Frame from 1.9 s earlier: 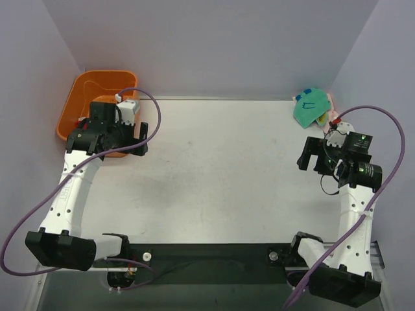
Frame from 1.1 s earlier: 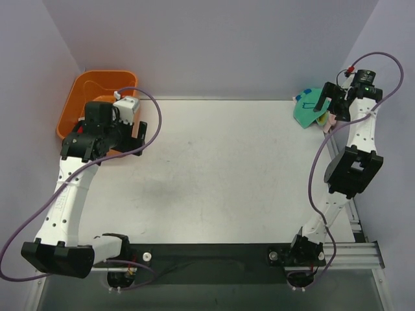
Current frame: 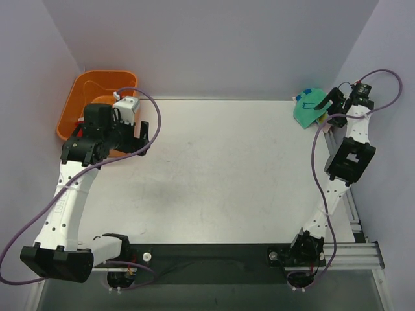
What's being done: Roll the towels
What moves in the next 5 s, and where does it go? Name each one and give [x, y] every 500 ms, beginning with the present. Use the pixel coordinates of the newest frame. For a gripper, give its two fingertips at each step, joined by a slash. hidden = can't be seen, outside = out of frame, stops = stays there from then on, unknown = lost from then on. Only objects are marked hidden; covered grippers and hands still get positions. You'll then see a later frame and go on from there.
green, blue and yellow towel: [311, 108] [311, 108] [311, 106] [286, 131] [250, 164] [221, 190] [221, 190] [221, 190] [224, 194] [218, 172] [211, 175]
robot's left gripper: [128, 138]/[150, 144] [127, 138]/[149, 144] [127, 134]/[149, 140] [129, 123]/[151, 130] [133, 135]/[153, 143] [169, 174]/[177, 188] [210, 208]/[208, 222] [223, 209]/[221, 218] [236, 201]/[236, 201] [198, 141]/[198, 141] [188, 148]/[188, 148]
robot's right gripper: [315, 109]/[328, 122] [309, 106]/[320, 117] [311, 108]/[312, 109] [304, 97]/[305, 98] [234, 165]/[245, 170] [256, 169]/[267, 169] [264, 182]/[272, 186] [266, 179]/[274, 187] [266, 180]/[274, 187] [255, 183]/[263, 188] [240, 186]/[247, 188]

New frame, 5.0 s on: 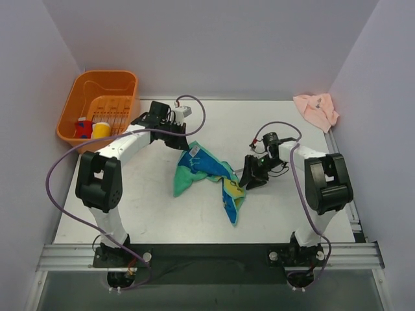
green, blue and yellow towel: [211, 175] [206, 168] [204, 166] [203, 166] [206, 160] [222, 167] [220, 188] [215, 184] stops
robot's left gripper: [188, 148]/[188, 148] [186, 136]/[186, 136] [186, 133]/[186, 133] [185, 134]/[185, 134] [183, 133]/[183, 133] [171, 137]/[171, 137] [164, 165]/[164, 165] [167, 159]/[168, 159] [154, 148]/[161, 151] [171, 163]/[176, 166] [201, 181]/[203, 188]
robot's right gripper: [240, 186]/[246, 188] [259, 161]/[260, 162] [242, 192]/[248, 193] [230, 197]/[235, 199] [242, 184]/[243, 184] [269, 169]/[270, 169] [286, 185]/[287, 184] [263, 162]/[268, 158] [271, 161]/[278, 159] [267, 178]/[274, 178] [266, 190]/[272, 191]

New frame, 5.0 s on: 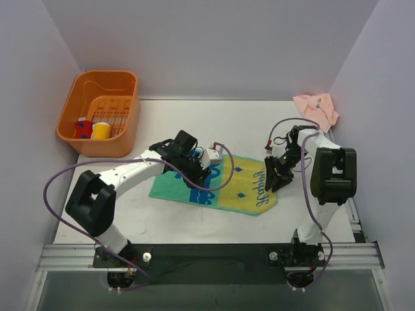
green, blue and yellow towel: [215, 181] [215, 181] [215, 180] [217, 171] [217, 170] [217, 170] [217, 170] [215, 170] [213, 170] stops
robot's left gripper: [201, 181]/[203, 188] [191, 173]/[195, 178] [188, 170]/[192, 175] [185, 170]/[190, 175] [181, 166]/[186, 171] [180, 167]/[185, 172] [179, 167]/[184, 172] [177, 167]/[182, 172] [176, 167]/[181, 172] [171, 168]/[177, 172] [167, 176]/[173, 180]
robot's right gripper: [266, 190]/[272, 191] [261, 151]/[267, 153] [264, 182]/[271, 183] [257, 149]/[264, 150] [273, 163]/[283, 167] [267, 173]/[275, 177] [271, 175]/[272, 176] [242, 164]/[248, 165] [259, 163]/[266, 165] [238, 158]/[245, 158] [237, 161]/[244, 160]

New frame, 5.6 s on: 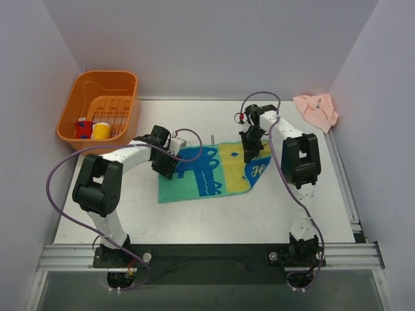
robot's left gripper: [166, 175]/[171, 178] [164, 173]/[169, 175] [162, 170]/[168, 173] [161, 186]/[162, 187] [156, 190]/[158, 191] [154, 187]/[160, 190] [161, 142]/[168, 146] [153, 143]/[161, 145] stops
robot's right gripper: [246, 161]/[247, 161] [277, 183]/[279, 183] [275, 185]/[281, 185] [265, 196]/[267, 195] [269, 197]/[271, 196] [265, 188]/[275, 185] [271, 144]/[281, 144] [264, 150]/[273, 150] [263, 152]/[270, 152] [265, 149]/[272, 149] [264, 152]/[270, 151]

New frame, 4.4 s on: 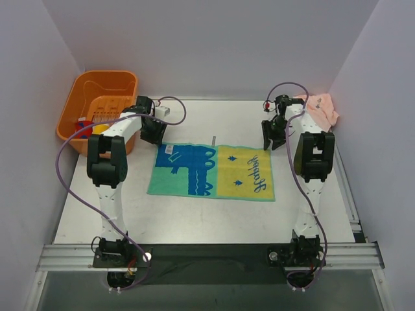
green, blue and yellow towel: [211, 172] [211, 172] [212, 171] [212, 171] [212, 171] [212, 171] [212, 171] [213, 170] [215, 167] [215, 163] [215, 174]
robot's left gripper: [154, 143]/[161, 146] [153, 143]/[160, 145] [153, 142]/[160, 145] [156, 143]/[163, 146] [160, 141]/[162, 142] [158, 140]/[165, 143] [158, 145]/[161, 146] [159, 142]/[162, 143] [160, 140]/[161, 140] [157, 134]/[158, 135] [152, 164]/[153, 164]
robot's right gripper: [265, 149]/[272, 149] [264, 150]/[271, 150] [266, 151]/[267, 151] [266, 151]/[267, 151] [266, 151]/[268, 151] [266, 151]/[267, 151] [266, 151]/[267, 151] [266, 151]/[267, 151] [269, 145]/[270, 145] [273, 146]/[274, 146] [275, 172]/[276, 172]

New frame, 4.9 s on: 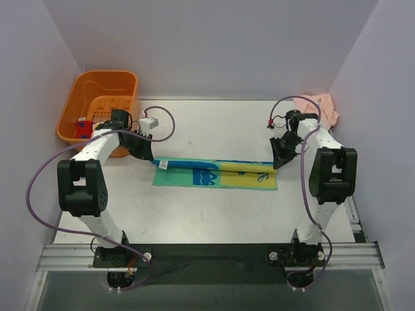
green, blue and yellow towel: [215, 174] [215, 174] [213, 175] [213, 175] [213, 175] [213, 175] [213, 175] [212, 174] [212, 174] [225, 173] [238, 169]
robot's left gripper: [152, 158]/[152, 158] [153, 168]/[153, 169] [150, 173]/[152, 175] [150, 173]/[153, 177] [155, 175]/[159, 179] [159, 178]/[164, 181] [163, 173]/[168, 175] [160, 170]/[169, 175] [158, 167]/[168, 172] [154, 163]/[165, 169] [156, 169]/[166, 174]
robot's right gripper: [275, 168]/[277, 168] [273, 172]/[274, 172] [274, 178]/[280, 177] [271, 166]/[277, 165] [266, 177]/[271, 176] [271, 171]/[276, 171] [265, 167]/[270, 167] [270, 164]/[278, 165] [267, 175]/[275, 176] [271, 175]/[273, 175] [278, 157]/[280, 157]

